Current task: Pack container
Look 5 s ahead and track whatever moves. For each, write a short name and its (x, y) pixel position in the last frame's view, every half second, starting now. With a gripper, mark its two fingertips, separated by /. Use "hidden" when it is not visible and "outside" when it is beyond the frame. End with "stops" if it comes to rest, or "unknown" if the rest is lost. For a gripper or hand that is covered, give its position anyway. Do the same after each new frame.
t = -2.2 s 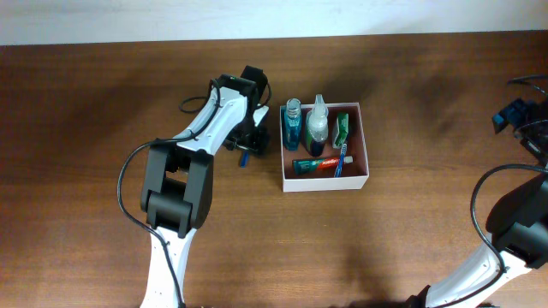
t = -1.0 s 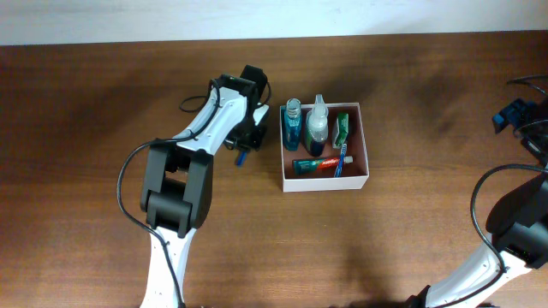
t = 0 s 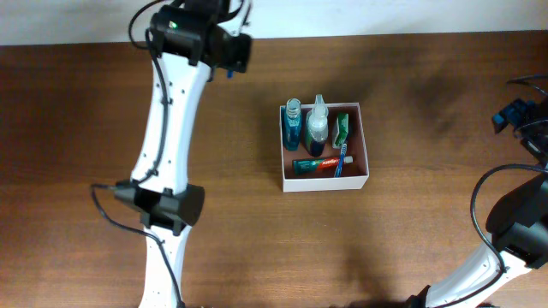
blue razor: (233, 58) (282, 86) (331, 114) (338, 145) (326, 170) (325, 176) stops
robot's left gripper: (237, 54)/(239, 54) (323, 85)/(325, 86) (339, 122)/(341, 124) (333, 138)/(336, 142) (330, 131)/(347, 149) (279, 79)/(314, 107) (264, 96)/(300, 123) (252, 70)/(290, 97) (257, 18)/(290, 53) (186, 54)/(229, 78) (158, 118)/(206, 133)

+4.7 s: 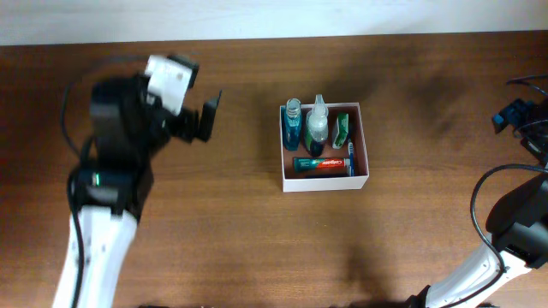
robot's left gripper: (169, 76)/(216, 96) (151, 142)/(200, 152) (126, 176)/(178, 178) (123, 184)/(175, 184) (138, 193)/(185, 193) (142, 196)/(187, 196) stops
robot's right gripper: (499, 133)/(533, 164) (499, 134)/(533, 165) (499, 134)/(533, 165) (499, 134)/(533, 165) (499, 134)/(533, 165) (499, 134)/(532, 165) (499, 134)/(532, 165) (499, 134)/(532, 165) (500, 132)/(533, 163) (544, 89)/outside (504, 63)/outside

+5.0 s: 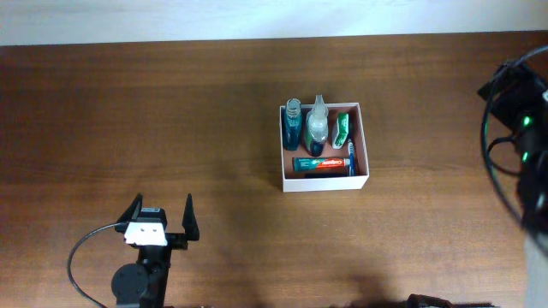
robot's right gripper: (504, 63)/outside (465, 117)/(525, 127) (448, 163)/(509, 163) (427, 170)/(483, 167) (417, 177)/(471, 173) (405, 178)/(453, 176) (396, 183)/(441, 181) (393, 187)/(436, 187) stops

